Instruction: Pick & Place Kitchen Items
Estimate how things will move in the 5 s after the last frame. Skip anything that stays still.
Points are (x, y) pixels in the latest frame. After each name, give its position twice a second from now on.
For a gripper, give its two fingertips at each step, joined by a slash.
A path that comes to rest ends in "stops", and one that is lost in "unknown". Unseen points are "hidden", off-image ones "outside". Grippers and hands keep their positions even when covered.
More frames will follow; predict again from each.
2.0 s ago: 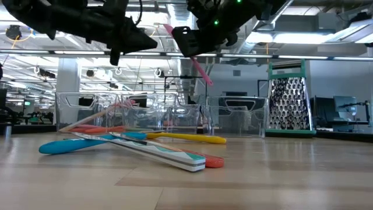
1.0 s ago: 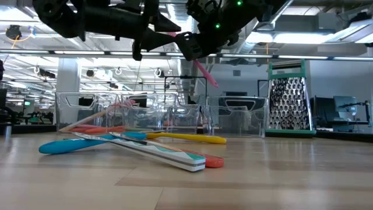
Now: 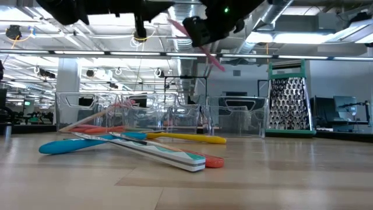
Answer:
pink plastic knife: (198, 44) (202, 29) (206, 40) (203, 45) (204, 49) (204, 51) (203, 54) (191, 50) (161, 47) (136, 64) (113, 81)
robot's left gripper: (174, 2)/outside (174, 18)/(176, 11) (184, 26)/(185, 19) (184, 27)/(186, 20) (190, 32)/(193, 26) (193, 33)/(195, 30) (196, 30)/(196, 30) (190, 26)/(190, 25) (153, 17)/(153, 17) (127, 38)/(127, 38) (122, 67)/(122, 67)
robot's right gripper: (194, 45)/(195, 45) (199, 30)/(200, 30) (202, 40)/(203, 39) (198, 44)/(199, 44) (196, 47)/(197, 46) (197, 48)/(198, 48) (197, 49)/(198, 49) (197, 41)/(207, 38) (214, 18)/(216, 18) (221, 34)/(221, 34) (225, 53)/(225, 53)

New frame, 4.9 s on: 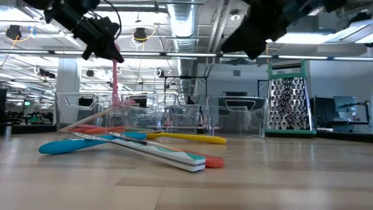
pink plastic knife: (115, 78) (112, 91) (107, 108) (111, 112) stops
clear plastic bin: (91, 113) (91, 113) (85, 112) stops
robot's left gripper: (122, 61)/(123, 61) (123, 81)/(123, 81) (122, 105)/(122, 105) (127, 103)/(128, 102) (127, 96)/(130, 94) (122, 50)/(124, 48) (108, 24)/(108, 24) (89, 30)/(89, 30) (96, 22)/(96, 22) (113, 6)/(113, 6) outside
robot's right gripper: (222, 49)/(222, 49) (231, 61)/(231, 61) (231, 62)/(231, 62) (228, 71)/(228, 71) (228, 71)/(228, 71) (225, 66)/(225, 66) (220, 55)/(220, 55) (218, 48)/(218, 48) stops

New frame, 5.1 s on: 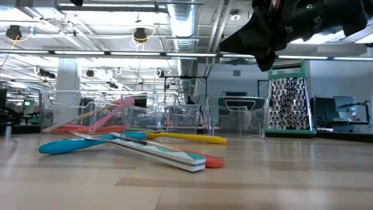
orange-handled metal utensil: (174, 150) (174, 150) (174, 150) (174, 150) (174, 150) (174, 150) (174, 150) (174, 150) (174, 150) (176, 149) (183, 147)
robot's left gripper: outside outside (84, 3)/(83, 3) (87, 19)/(87, 19) (71, 12)/(71, 12) (62, 27)/(62, 27) (63, 23)/(62, 22) (58, 19)/(58, 19) stops
robot's right gripper: (220, 47)/(220, 47) (215, 32)/(215, 32) (218, 27)/(218, 27) (201, 36)/(201, 36) (168, 57)/(168, 57) (138, 68)/(138, 68) (119, 79)/(119, 79) (144, 101)/(144, 101) (142, 106)/(148, 110) (132, 116)/(150, 124) (130, 130)/(149, 137)

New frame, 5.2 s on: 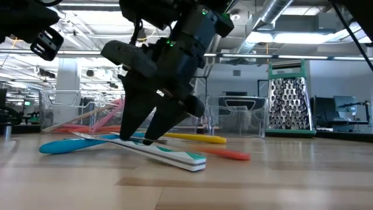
orange-handled metal utensil: (185, 146) (186, 145) (186, 145) (185, 145) (182, 134) (181, 135) (181, 131) (175, 74) (178, 28) (183, 30) (191, 37)
blue plastic utensil: (89, 142) (89, 142) (89, 142) (89, 142) (93, 142) (96, 141) stops
robot's left gripper: (58, 18)/(58, 18) (58, 18)/(58, 18) (58, 18)/(58, 18) (58, 18)/(58, 18) (58, 18)/(58, 18) (58, 18)/(58, 18) (58, 18)/(58, 18) (58, 18)/(58, 18) (58, 18)/(58, 18) (64, 21)/(63, 20) (101, 34)/(101, 34)
robot's right gripper: (124, 138)/(145, 144) (134, 143)/(147, 146) (140, 145)/(147, 146) (141, 145)/(146, 146) (136, 139)/(140, 140) (141, 135)/(141, 135) (140, 128)/(140, 128) (133, 72)/(133, 72) (157, 16)/(157, 16) (163, 12)/(163, 12) (182, 16)/(182, 16)

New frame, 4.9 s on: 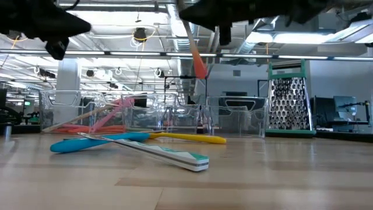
orange-handled metal utensil: (191, 38) (191, 35) (192, 34) (192, 32) (192, 31) (192, 31) (192, 31) (193, 31) (193, 31) (190, 31) (176, 31)
robot's left gripper: (91, 28)/(91, 28) (146, 42)/(146, 42) (169, 31)/(169, 31) (180, 46)/(180, 46) (191, 38)/(190, 30) (195, 38)/(194, 29) (204, 31)/(205, 22) (204, 31)/(205, 23) (204, 28)/(204, 27) (204, 28)/(204, 28) (184, 31)/(184, 31)
robot's right gripper: (180, 16)/(180, 16) (183, 7)/(183, 7) (184, 7)/(184, 7) (184, 2)/(184, 2) (184, 1)/(184, 1) (184, 0)/(184, 0) (184, 0)/(184, 0) (184, 0)/(184, 0) (184, 0)/(184, 0) (184, 0)/(184, 1) outside

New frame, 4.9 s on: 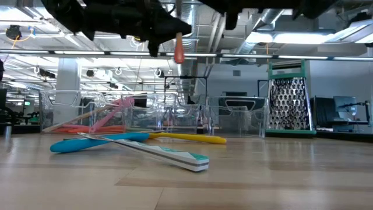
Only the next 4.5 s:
orange-handled metal utensil: (179, 29) (164, 37) (163, 58) (161, 89) (158, 108) (154, 119) (150, 127) stops
robot's left gripper: (191, 29)/(191, 28) (167, 37)/(167, 37) (172, 60)/(172, 60) (162, 96)/(162, 96) (161, 120)/(161, 120) (165, 119)/(165, 119) (164, 120)/(166, 119) (174, 100)/(174, 99) (157, 33)/(157, 33) (108, 8)/(108, 8)
robot's right gripper: outside (239, 25)/(239, 26) (267, 47)/(267, 47) (289, 62)/(289, 62) (289, 60)/(289, 60) (289, 60)/(289, 60) (289, 60)/(289, 60) (289, 60)/(289, 60) (287, 57)/(287, 57) (281, 36)/(281, 37)

